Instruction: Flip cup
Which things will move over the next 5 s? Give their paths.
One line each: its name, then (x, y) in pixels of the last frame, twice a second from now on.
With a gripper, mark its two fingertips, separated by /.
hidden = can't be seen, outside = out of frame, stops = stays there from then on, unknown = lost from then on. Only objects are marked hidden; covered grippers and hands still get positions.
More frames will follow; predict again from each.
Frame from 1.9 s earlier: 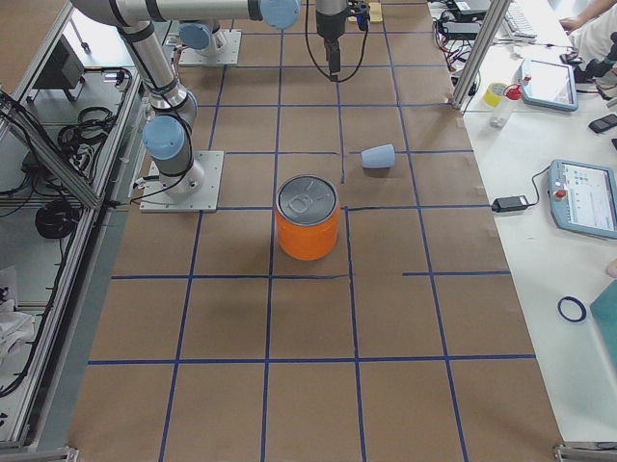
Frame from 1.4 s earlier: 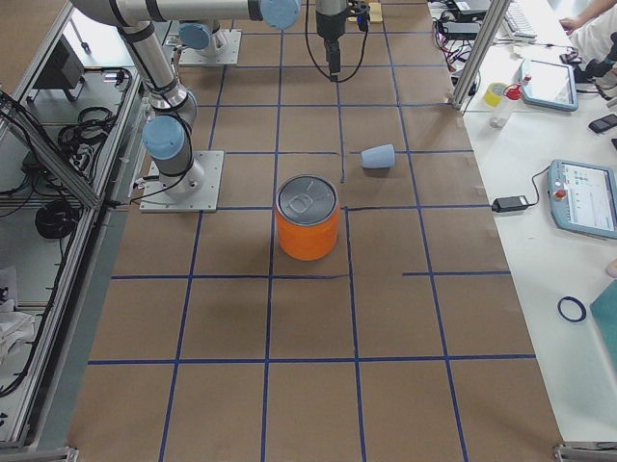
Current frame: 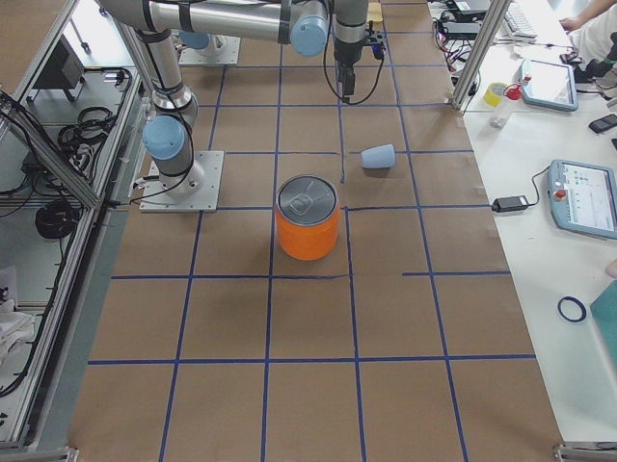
light blue cup: (378, 157) (378, 157) (378, 157) (378, 157) (379, 155) (380, 152) (381, 148) (378, 127) (374, 100) (370, 91) (365, 87)
robot's right gripper: (345, 87)/(349, 106) (362, 117)/(367, 135) (373, 139)/(377, 157) (373, 148)/(376, 166) (377, 151)/(381, 169) (381, 152)/(383, 167) (383, 143)/(386, 159) (384, 115)/(390, 129) (372, 93)/(385, 104) (360, 85)/(378, 87) (352, 79)/(370, 75)

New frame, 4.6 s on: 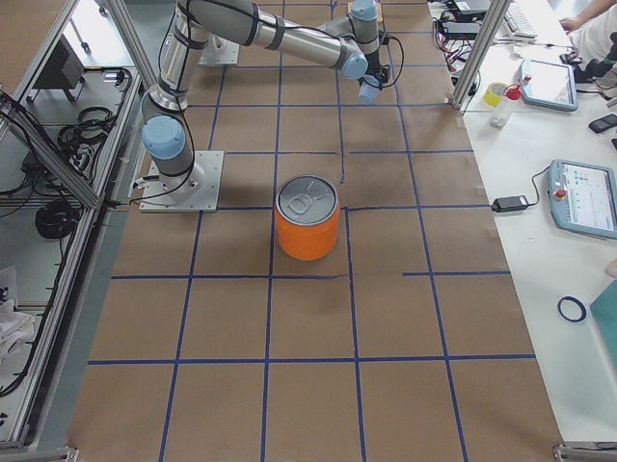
light blue cup: (369, 90) (363, 85) (357, 82) (354, 83) (350, 84) stops
robot's left gripper: outside outside outside outside outside outside outside outside outside/(333, 2) (338, 25)/(339, 29) (345, 54)/(348, 52)
robot's right gripper: (357, 81)/(375, 82) (351, 80)/(369, 75) (346, 83)/(364, 79) (342, 82)/(359, 79) (340, 84)/(358, 81) (338, 85)/(358, 82) (338, 75)/(359, 71) (345, 65)/(366, 66) (362, 73)/(379, 83) (377, 87)/(386, 104) (358, 83)/(361, 103)

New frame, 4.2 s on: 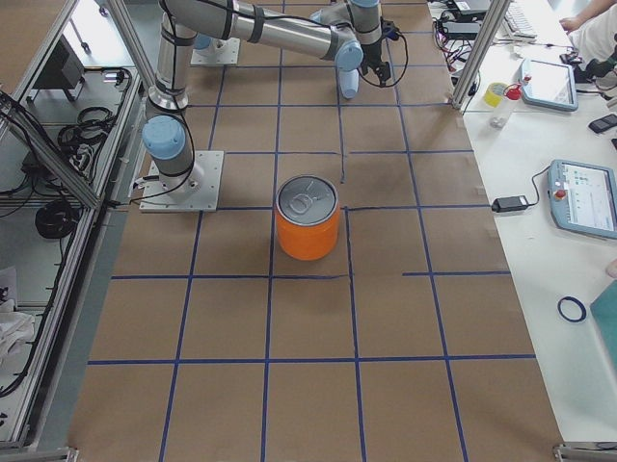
light blue cup: (349, 84) (349, 84) (349, 84) (351, 83) (354, 81) (367, 64) (378, 41) (376, 26) (372, 30) (368, 36) (365, 39)
robot's left gripper: (335, 7)/(335, 15) (341, 39)/(343, 40) (349, 64)/(352, 60) (350, 74)/(352, 70) (357, 73)/(358, 72) (370, 58)/(370, 58) (380, 34)/(380, 34) (377, 25)/(377, 26) (372, 34)/(373, 34) (369, 36)/(369, 37) (368, 17)/(368, 28)
robot's right gripper: (374, 82)/(388, 95) (370, 86)/(376, 105) (349, 81)/(351, 100) (347, 86)/(347, 105) (345, 83)/(345, 103) (341, 72)/(342, 92) (339, 66)/(342, 86) (338, 62)/(340, 83) (334, 66)/(336, 86) stops

